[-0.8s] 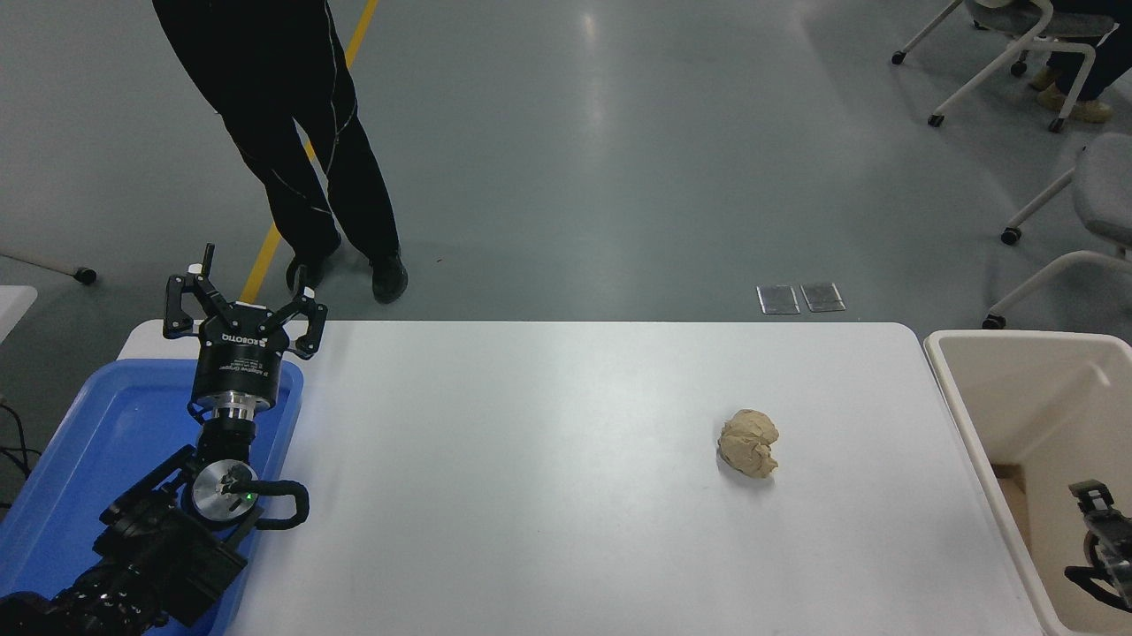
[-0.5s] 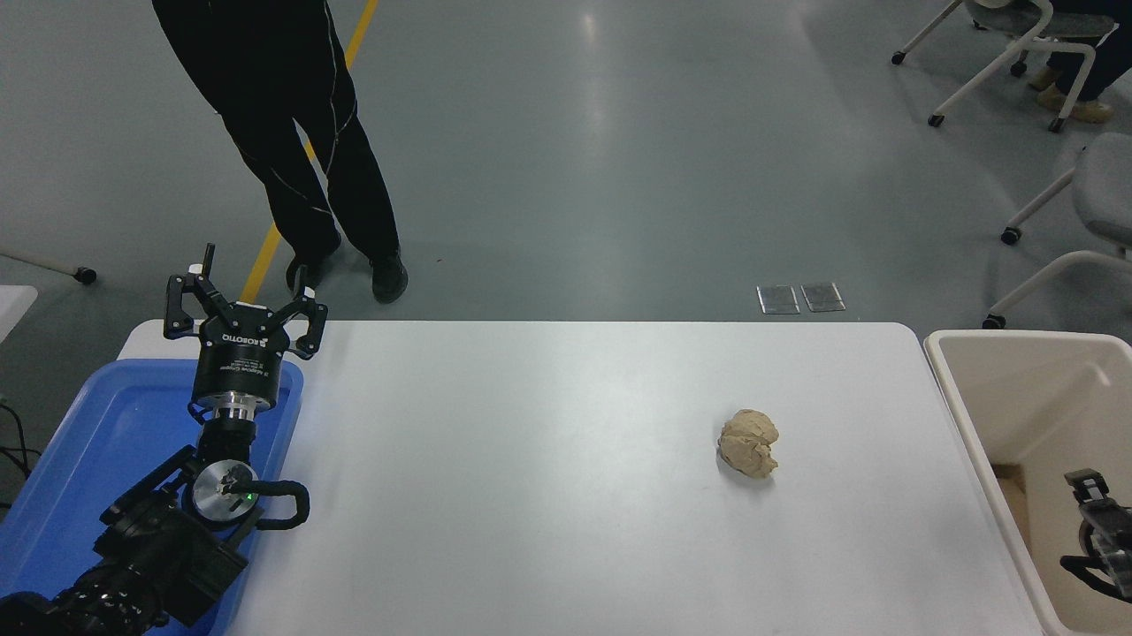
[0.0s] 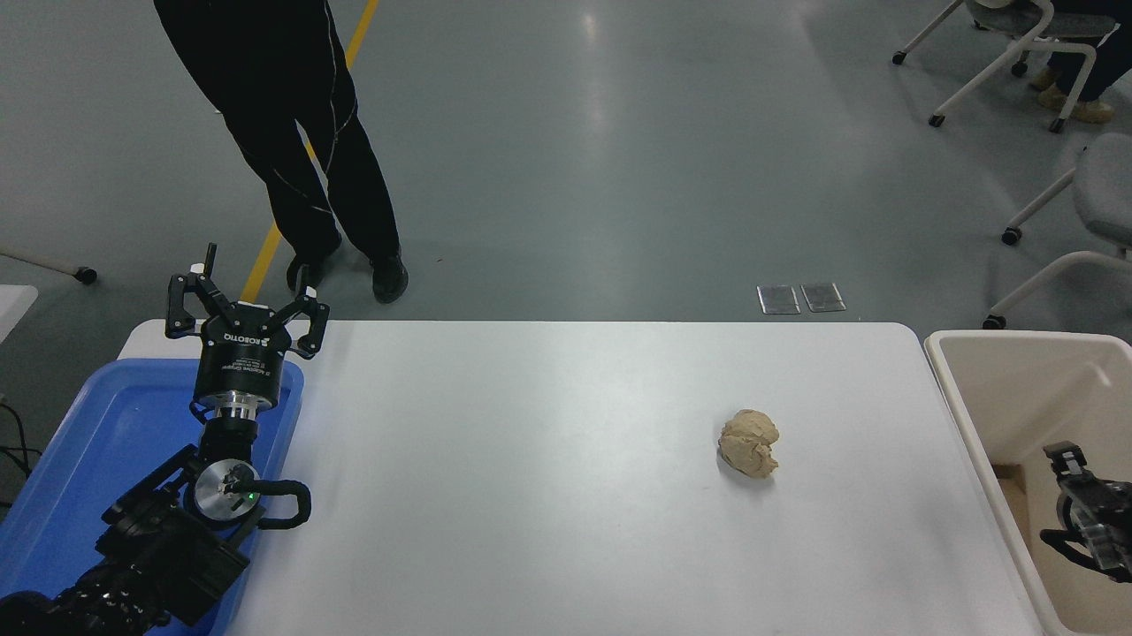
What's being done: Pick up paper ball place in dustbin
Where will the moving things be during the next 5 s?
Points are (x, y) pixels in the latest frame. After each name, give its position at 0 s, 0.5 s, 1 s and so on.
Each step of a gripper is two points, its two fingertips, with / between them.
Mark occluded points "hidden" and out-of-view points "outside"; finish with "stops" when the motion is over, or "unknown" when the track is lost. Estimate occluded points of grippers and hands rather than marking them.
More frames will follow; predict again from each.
crumpled brown paper ball: (748, 443) (748, 443) (748, 443) (748, 443) (748, 443) (748, 443) (748, 443) (748, 443) (752, 444) (763, 443) (773, 435)
robot's right gripper: (1073, 472)/(1109, 543) (1059, 459)/(1097, 528) (1039, 435)/(1088, 501) (945, 377)/(1024, 423) (872, 367)/(973, 394) (841, 348)/(948, 361) (773, 340)/(855, 361) (695, 390)/(760, 417) (697, 415)/(760, 440) (723, 416)/(787, 433) (774, 425)/(775, 426)

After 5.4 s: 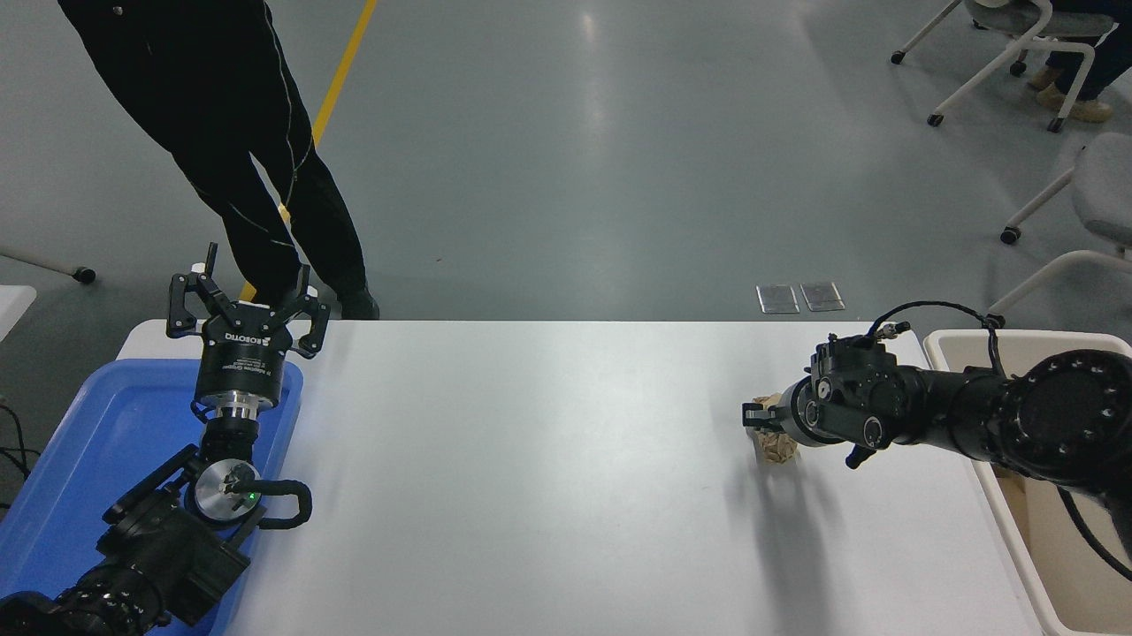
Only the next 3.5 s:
crumpled brown paper ball: (775, 429) (829, 384) (869, 301) (934, 268) (1031, 291) (1096, 360) (1100, 465) hidden
robot's right gripper: (783, 417)/(783, 417) (830, 382)/(830, 382) (868, 311)/(868, 311) (907, 218)/(907, 218) (1045, 287)/(1045, 287) (1119, 360)/(1119, 360) outside (1107, 470)/outside

